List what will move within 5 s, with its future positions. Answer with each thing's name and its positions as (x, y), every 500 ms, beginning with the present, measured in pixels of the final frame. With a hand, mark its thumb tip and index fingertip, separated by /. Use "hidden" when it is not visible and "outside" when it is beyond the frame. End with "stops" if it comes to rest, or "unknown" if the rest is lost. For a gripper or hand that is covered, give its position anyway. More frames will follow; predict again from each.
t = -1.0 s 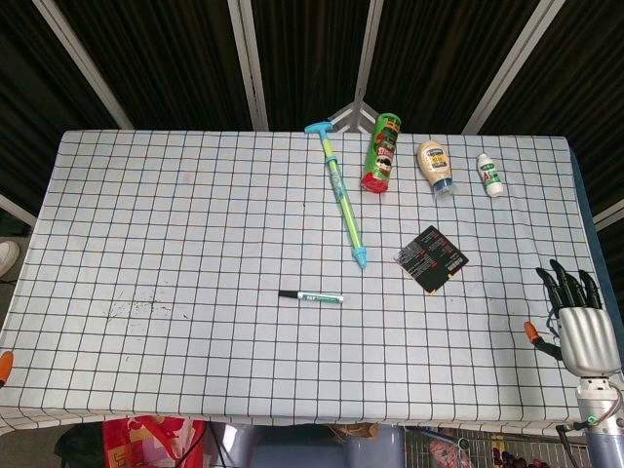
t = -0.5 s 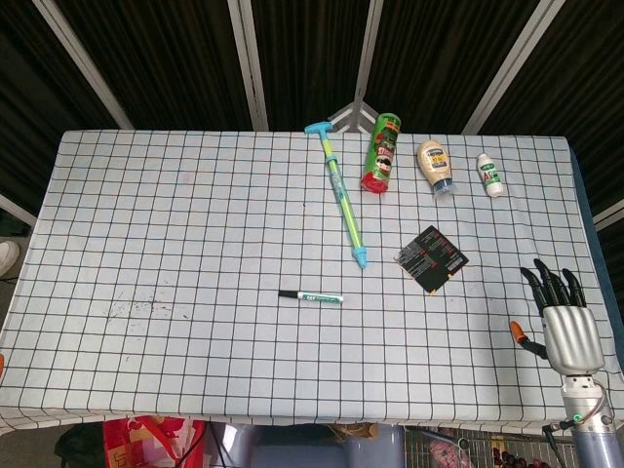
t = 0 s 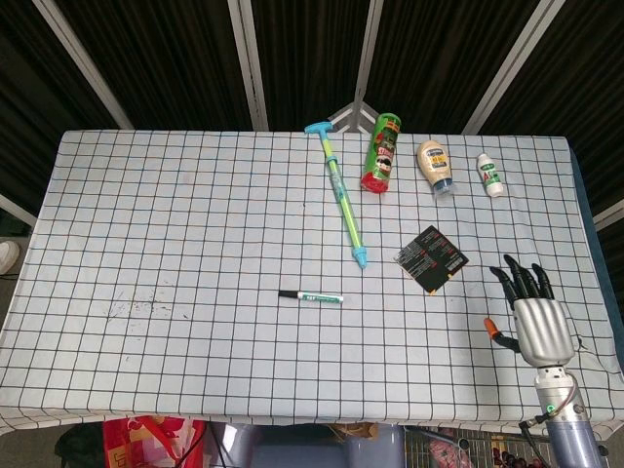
white and green marker: (317, 297) (317, 297) (317, 297) (317, 297) (317, 297) (316, 298) (314, 300) (309, 301) (307, 294) (309, 291) (280, 305)
black marker cap: (288, 293) (288, 293) (288, 293) (288, 293) (288, 294) (287, 296) (285, 298) (279, 299) (275, 292) (273, 287) (242, 304)
left robot hand: outside outside outside (0, 338)/(0, 288) outside outside (0, 344)/(0, 288) (0, 340)/(0, 283) (34, 334)/(15, 275) (116, 331)/(116, 284) (158, 324)/(162, 286)
right robot hand: (487, 320)/(490, 268) (405, 310)/(409, 270) (343, 311)/(339, 282) (331, 309)/(328, 289) (331, 307)/(330, 292) (331, 305)/(330, 293) (329, 306)/(328, 295) (324, 307)/(324, 295) (323, 302)/(325, 291) (326, 298)/(329, 287) (296, 313)/(299, 300)

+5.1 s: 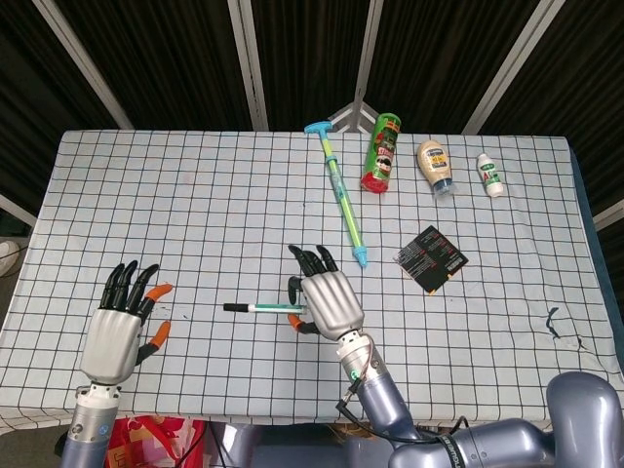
white and green marker: (274, 308) (263, 311) (261, 314) (261, 315) (263, 314) (262, 315) (261, 315) (280, 306) (319, 293) (329, 304) (330, 315)
black marker cap: (236, 307) (225, 311) (223, 313) (223, 315) (225, 313) (224, 313) (221, 312) (192, 309) (158, 301) (186, 286) (192, 265)
left robot hand: (167, 323)/(172, 287) (192, 323)/(197, 294) (213, 323)/(216, 301) (221, 321)/(225, 304) (225, 319)/(228, 307) (222, 318)/(225, 307) (218, 317)/(220, 306) (190, 315)/(190, 305) (156, 306)/(155, 296) (170, 306)/(167, 271) (127, 315)/(113, 260)
right robot hand: (291, 316)/(293, 303) (280, 318)/(282, 305) (278, 321)/(280, 308) (277, 322)/(280, 310) (280, 322)/(283, 309) (279, 323)/(282, 310) (279, 323)/(282, 310) (298, 314)/(301, 301) (335, 303)/(339, 292) (343, 308)/(346, 277) (376, 303)/(380, 246)

